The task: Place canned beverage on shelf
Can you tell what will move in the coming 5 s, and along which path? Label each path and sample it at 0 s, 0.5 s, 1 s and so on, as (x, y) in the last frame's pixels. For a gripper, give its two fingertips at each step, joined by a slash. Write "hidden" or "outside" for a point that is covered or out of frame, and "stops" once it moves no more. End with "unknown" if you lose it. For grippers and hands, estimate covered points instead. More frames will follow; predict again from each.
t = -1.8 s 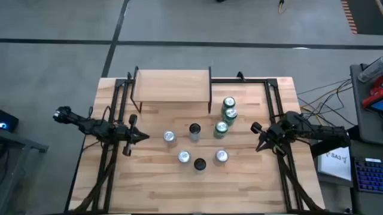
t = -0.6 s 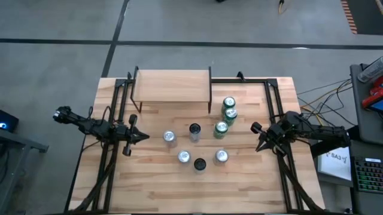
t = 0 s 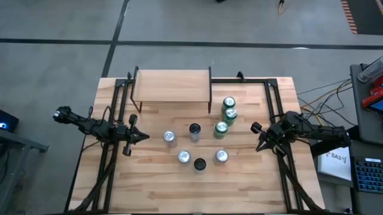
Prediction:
robot's left gripper: (149, 137)/(149, 137) (148, 136)/(148, 136) (134, 126)/(134, 126) (130, 129)/(130, 129) (148, 137)/(148, 137) (151, 138)/(151, 138) (157, 138)/(157, 138) (169, 132)/(169, 132) stops
robot's right gripper: (254, 152)/(254, 152) (253, 151)/(253, 151) (239, 121)/(239, 121) (235, 121)/(235, 121) (231, 119)/(231, 119) (229, 119)/(229, 119) (226, 120)/(226, 120) (222, 126)/(222, 126) (221, 126)/(221, 126) (219, 126)/(219, 126) (219, 129)/(220, 125)

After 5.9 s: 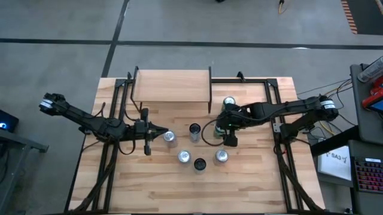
green soda can: (221, 130) (221, 130) (221, 130) (221, 130) (220, 130) (220, 126) (218, 122) (214, 117) (209, 112) (203, 102) (197, 94)
robot's left gripper: (168, 130)/(168, 130) (168, 130)/(168, 130) (168, 130)/(168, 130) (168, 130)/(168, 130) (168, 130)/(168, 130) (167, 129)/(167, 129) (161, 125)/(161, 125) (156, 122)/(156, 122) stops
robot's right gripper: (220, 136)/(220, 122) (219, 134)/(220, 121) (219, 134)/(221, 121) (219, 134)/(220, 122) (220, 134)/(221, 123) (219, 131)/(221, 120) (217, 125)/(220, 114) (210, 122)/(212, 110) (205, 113)/(208, 101) (198, 101)/(201, 89) (197, 95)/(200, 84)

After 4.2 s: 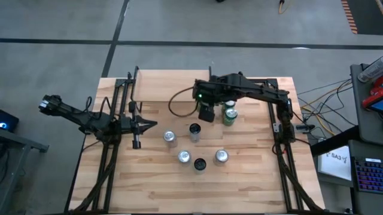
green soda can: (206, 106) (201, 98) (197, 93) (197, 92) (196, 92) (196, 92) (196, 91) (195, 90) (194, 89) stops
robot's right gripper: (202, 107)/(206, 95) (198, 99)/(201, 87) (196, 94)/(200, 82) (197, 93)/(200, 82) (196, 94)/(200, 82) (196, 94)/(200, 82) (195, 95)/(198, 82) (193, 93)/(196, 80) (191, 92)/(195, 79) (189, 91)/(193, 78) (185, 89)/(190, 77)

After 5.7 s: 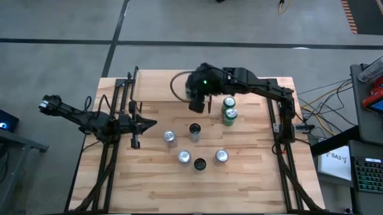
green soda can: (191, 88) (191, 88) (191, 88) (191, 88) (191, 86) (190, 86) (185, 87) (184, 87) (182, 86) stops
robot's left gripper: (156, 122)/(156, 122) (157, 122)/(157, 122) (158, 122)/(158, 122) (160, 118)/(160, 118) (159, 115)/(159, 115) (160, 117)/(160, 117) (160, 117)/(160, 117) (162, 118)/(162, 118) (163, 118)/(163, 118) (163, 119)/(163, 119) (172, 113)/(172, 113)
robot's right gripper: (188, 92)/(189, 87) (193, 101)/(193, 100) (197, 93)/(197, 93) (196, 90)/(196, 90) (198, 87)/(198, 87) (199, 81)/(199, 81) (192, 82)/(192, 82) (195, 89)/(195, 89) (187, 90)/(187, 90) (189, 90)/(189, 90) (197, 92)/(197, 92)

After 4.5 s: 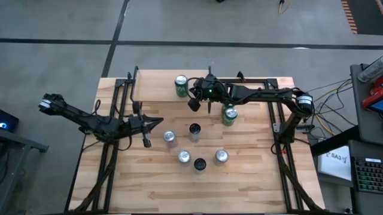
robot's left gripper: (163, 119)/(163, 119) (172, 113)/(172, 113) (191, 103)/(191, 103) (190, 94)/(190, 94) (188, 90)/(188, 90) (185, 88)/(185, 88) (184, 88)/(184, 88) (177, 95)/(177, 95) (164, 101)/(164, 101) (155, 107)/(155, 107) (154, 107)/(154, 107)
robot's right gripper: (189, 90)/(189, 90) (197, 92)/(197, 92) (204, 97)/(204, 97) (206, 96)/(206, 96) (204, 98)/(204, 98) (203, 100)/(203, 100) (202, 102)/(202, 102) (197, 97)/(197, 97) (188, 91)/(188, 91) stops

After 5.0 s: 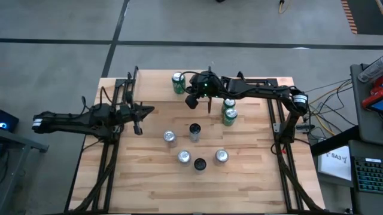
green soda can: (178, 83) (178, 82) (177, 81) (176, 80) (176, 80) (176, 79) (176, 78) (177, 77) stops
robot's left gripper: (154, 107)/(154, 107) (154, 107)/(154, 107) (154, 107)/(154, 107) (154, 107)/(154, 107) (155, 107)/(155, 107) (155, 107)/(155, 107) (162, 106)/(162, 106) (174, 99)/(174, 99) (177, 88)/(177, 88) (177, 83)/(177, 83) (175, 80)/(175, 80)
robot's right gripper: (186, 89)/(186, 89) (183, 87)/(183, 87) (182, 84)/(182, 84) (180, 88)/(180, 88) (176, 84)/(176, 84) (177, 82)/(177, 82) (186, 90)/(186, 90) (192, 100)/(192, 100) (193, 104)/(193, 104) stops

